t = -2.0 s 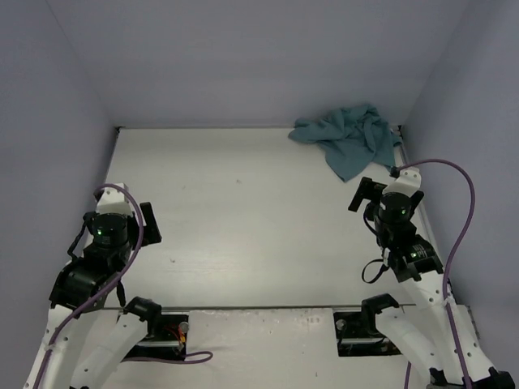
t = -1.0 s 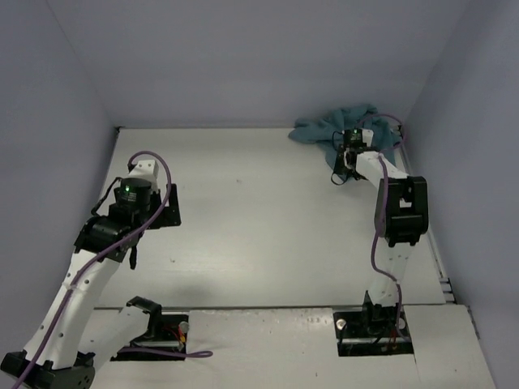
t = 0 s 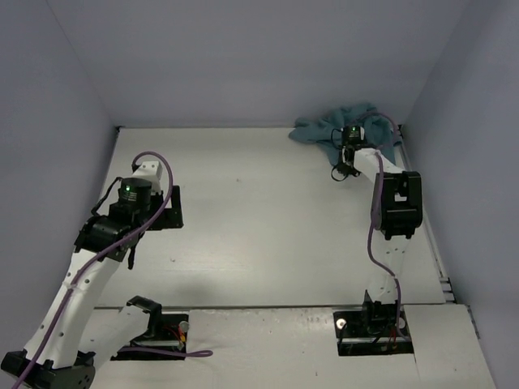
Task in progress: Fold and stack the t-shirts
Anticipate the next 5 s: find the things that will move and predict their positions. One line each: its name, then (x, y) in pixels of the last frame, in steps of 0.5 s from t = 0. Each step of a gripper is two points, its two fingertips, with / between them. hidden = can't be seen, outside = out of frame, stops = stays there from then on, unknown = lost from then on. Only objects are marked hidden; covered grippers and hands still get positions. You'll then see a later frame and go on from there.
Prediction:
teal t-shirt: (351, 136) (316, 168) (281, 199) (272, 208) (272, 208) (272, 208) (272, 208) (272, 208) (272, 208) (272, 207) (268, 205)
robot's left gripper: (147, 215)/(180, 213) (126, 181)/(164, 181) (127, 196)/(165, 197) (135, 208)/(171, 207) (148, 197)/(176, 190) (152, 212)/(168, 195) (154, 207)/(164, 192) (158, 208)/(165, 196) (161, 202)/(162, 200) (156, 191)/(157, 189) (156, 193)/(158, 191)
robot's right gripper: (344, 172)/(347, 173) (311, 76)/(315, 75) (226, 146)/(229, 144) (235, 187)/(253, 180) (307, 201)/(325, 200) (308, 207)/(326, 207) (308, 212)/(326, 212) (309, 213)/(326, 213) (309, 219)/(324, 219) (309, 234)/(321, 234) (313, 246)/(326, 248)

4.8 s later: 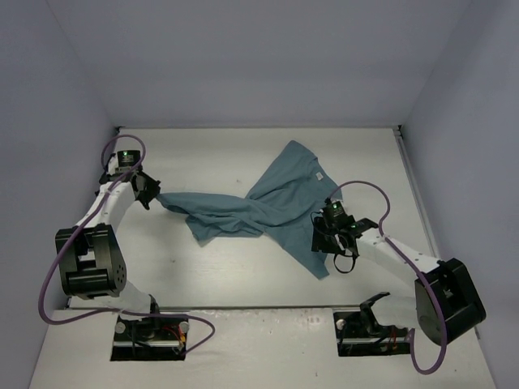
teal t-shirt: (272, 207) (261, 199) (258, 196) (259, 197) (259, 197) (259, 197) (247, 184) (255, 150) (275, 148) (280, 161) (279, 172)
robot's left gripper: (156, 194)/(158, 192) (153, 178)/(154, 176) (150, 172)/(152, 170) (153, 180)/(155, 178) (153, 182)/(155, 180) (153, 183)/(155, 181) (146, 162)/(149, 160) (120, 79)/(122, 77) (101, 65)/(104, 64) (99, 68)/(103, 67) (103, 76)/(107, 76)
robot's right gripper: (313, 248)/(327, 250) (301, 218)/(311, 219) (316, 206)/(331, 207) (326, 232)/(339, 235) (321, 233)/(332, 235) (324, 231)/(328, 232) (338, 185)/(341, 185) (405, 78)/(410, 78) (470, 40)/(476, 40) (480, 33)/(486, 32) (507, 38)/(514, 38)

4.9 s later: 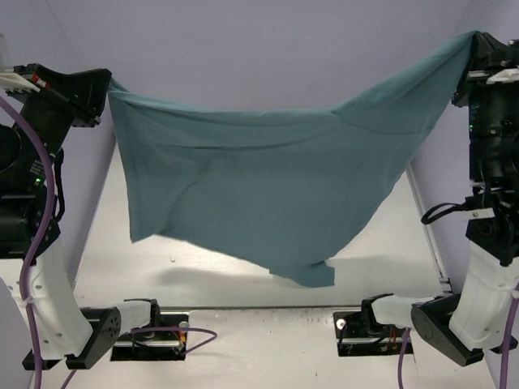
teal t-shirt: (278, 168) (284, 188) (291, 208) (285, 203) (259, 211) (259, 211) (259, 211) (261, 204) (261, 193) (259, 187) (259, 187)
robot's left gripper: (104, 70)/(108, 70) (76, 102)/(80, 103) (82, 96)/(86, 97) (136, 102)/(140, 101) (160, 141)/(164, 141) (145, 128)/(171, 122) (182, 207)/(207, 204) (193, 205)/(216, 202) (193, 180)/(216, 174) (142, 215)/(164, 201) (151, 233)/(163, 224)
robot's right gripper: (483, 32)/(489, 32) outside outside (378, 34)/(382, 32) (312, 111)/(314, 110) (314, 124)/(335, 119) (317, 197)/(334, 199) (315, 202)/(330, 205) (321, 167)/(336, 170) (332, 183)/(348, 187) (332, 213)/(347, 218)

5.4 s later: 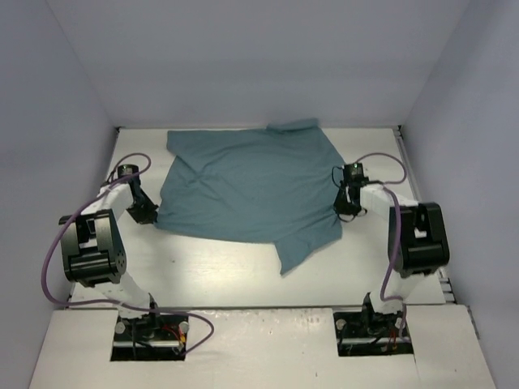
teal t-shirt: (258, 187) (255, 176) stops
robot's left gripper: (153, 221)/(155, 220) (138, 213)/(156, 198) (238, 206)/(259, 205) (271, 234)/(288, 237) (267, 240)/(283, 244) (270, 239)/(280, 241) (289, 216)/(292, 216) (265, 200)/(267, 199) (268, 199)/(271, 198) (267, 199)/(269, 198) (262, 202)/(267, 200)
robot's right gripper: (338, 211)/(340, 212) (332, 184)/(344, 188) (335, 207)/(346, 211) (333, 214)/(344, 218) (335, 211)/(346, 215) (336, 211)/(347, 215) (341, 209)/(352, 213) (325, 210)/(335, 212) (276, 215)/(286, 212) (263, 226)/(276, 220) (277, 226)/(280, 225)

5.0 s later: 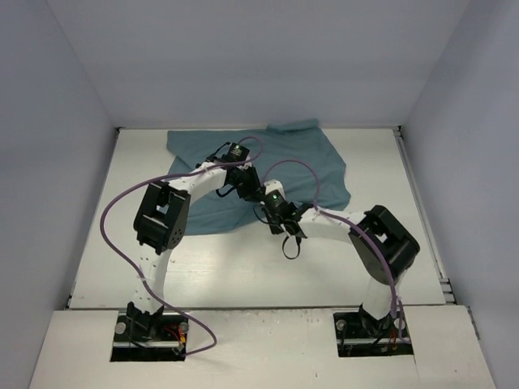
teal t-shirt: (253, 177) (255, 180) (259, 189) (260, 191) (261, 188) (264, 177) stops
robot's left gripper: (264, 201)/(267, 199) (199, 194)/(222, 185) (161, 225)/(185, 215) (171, 198)/(194, 192) (178, 201)/(199, 196) (178, 189)/(198, 181) (154, 189)/(178, 177) (151, 230)/(166, 219) (156, 221)/(168, 210) (158, 220)/(167, 211) (163, 221)/(165, 219)
robot's right gripper: (275, 224)/(277, 223) (305, 239)/(307, 238) (324, 252)/(342, 257) (325, 210)/(348, 217) (317, 197)/(337, 201) (325, 175)/(345, 177) (337, 171)/(357, 175) (340, 218)/(348, 220) stops

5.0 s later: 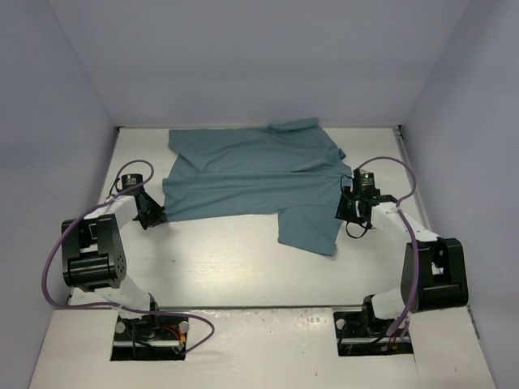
teal t-shirt: (264, 177) (263, 178) (263, 179) (263, 180) (263, 180) (263, 183) (263, 189) (262, 191) (261, 189) (261, 186) (261, 182)
robot's left gripper: (163, 221)/(165, 219) (162, 225)/(164, 223) (163, 226)/(165, 225) (164, 226)/(166, 224) (165, 226)/(167, 224) (162, 223)/(164, 221) (163, 245)/(165, 243) (158, 248)/(160, 246) (156, 249)/(158, 247) (154, 236)/(156, 234) (160, 223)/(162, 221)
robot's right gripper: (338, 216)/(346, 218) (335, 233)/(353, 241) (325, 247)/(341, 256) (325, 249)/(338, 257) (329, 255)/(331, 256) (343, 238)/(345, 239) (353, 246)/(355, 248) (358, 245)/(360, 246) (356, 224)/(359, 225) (350, 195)/(352, 195) (340, 181)/(342, 181)

